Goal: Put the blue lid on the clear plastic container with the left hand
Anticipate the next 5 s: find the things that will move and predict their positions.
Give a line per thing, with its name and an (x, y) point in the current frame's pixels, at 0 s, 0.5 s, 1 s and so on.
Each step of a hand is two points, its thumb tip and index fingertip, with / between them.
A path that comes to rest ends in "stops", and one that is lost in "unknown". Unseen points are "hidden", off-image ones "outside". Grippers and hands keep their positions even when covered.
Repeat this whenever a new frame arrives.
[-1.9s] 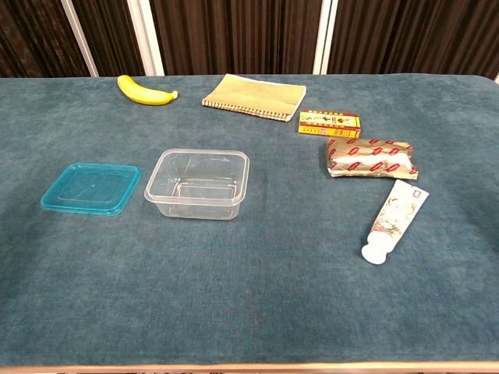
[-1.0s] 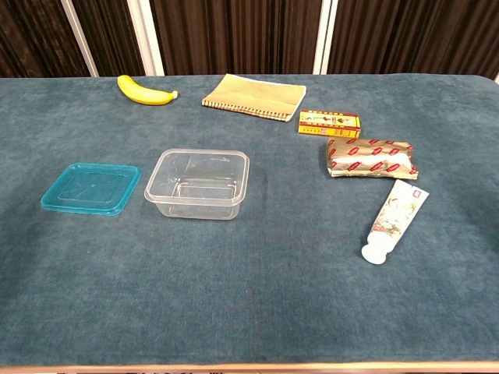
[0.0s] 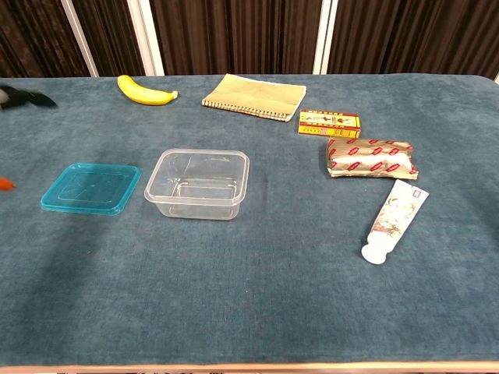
blue plastic lid: (92, 189) (92, 189) (92, 189) (92, 189) (92, 189) (92, 189) (87, 181) (105, 142) (155, 132) (182, 153) (189, 161)
left robot hand: (14, 187)/(57, 106) (66, 210)/(104, 139) (80, 217)/(120, 148) (83, 220)/(125, 153) (83, 221)/(126, 155) (84, 221)/(126, 157) (83, 212)/(119, 148) (101, 174)/(135, 104) (150, 168)/(189, 93) (179, 189)/(214, 115) (187, 197)/(220, 124)

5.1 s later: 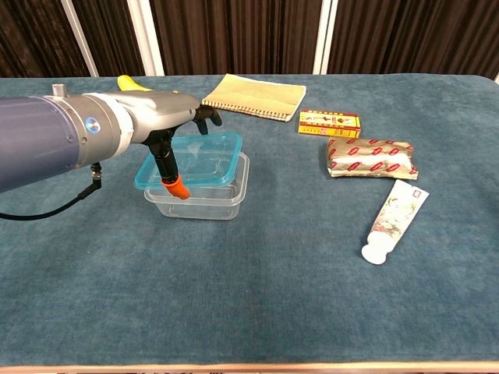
blue plastic lid: (189, 161) (192, 164) (193, 167) (192, 168) (191, 173) stops
left robot hand: (188, 197)/(221, 125) (190, 200)/(222, 129) (191, 203)/(223, 131) (191, 204)/(223, 133) (190, 208)/(223, 137) (191, 209)/(225, 139) (192, 209)/(226, 139) (194, 209)/(227, 137) (193, 210)/(224, 136) (190, 208)/(218, 134) (188, 206)/(217, 131)

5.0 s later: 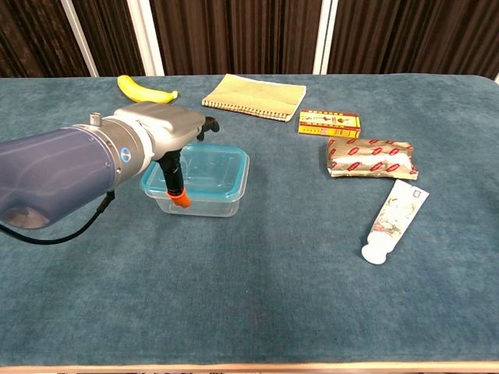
left robot hand: (188, 206)/(217, 131) (193, 208)/(228, 129) (209, 150)/(224, 129) (211, 127)/(212, 129) (207, 137)/(207, 140) (200, 152)/(200, 154) (199, 162)/(200, 164) (197, 169)/(197, 171) (193, 172)/(193, 174) (201, 174)/(201, 176) (207, 175)/(207, 177)

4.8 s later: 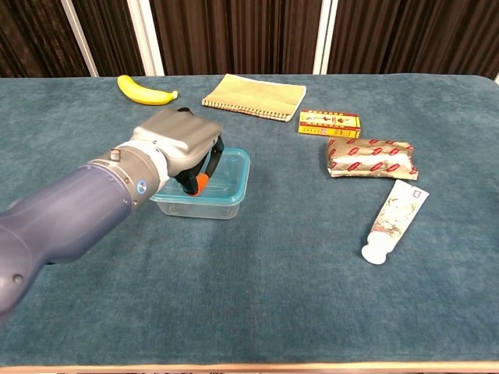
left robot hand: (207, 176)/(207, 178) (207, 175)/(207, 176) (198, 139)/(199, 141) (201, 119)/(201, 121) (235, 133)/(235, 136) (240, 139)/(241, 142) (238, 142)/(239, 145) (233, 143)/(235, 145) (234, 147)/(235, 149) (235, 152)/(235, 154) (235, 156)/(236, 157)

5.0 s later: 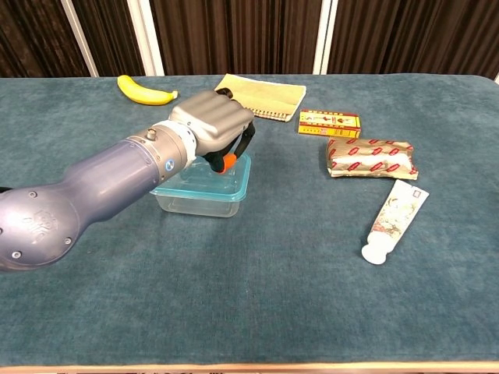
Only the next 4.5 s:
left robot hand: (235, 156)/(236, 157) (210, 144)/(211, 146) (188, 138)/(189, 141) (183, 148)/(184, 150) (181, 151)/(182, 152) (182, 152)/(183, 154) (183, 153)/(184, 156) (185, 151)/(187, 154) (118, 91)/(126, 52) outside

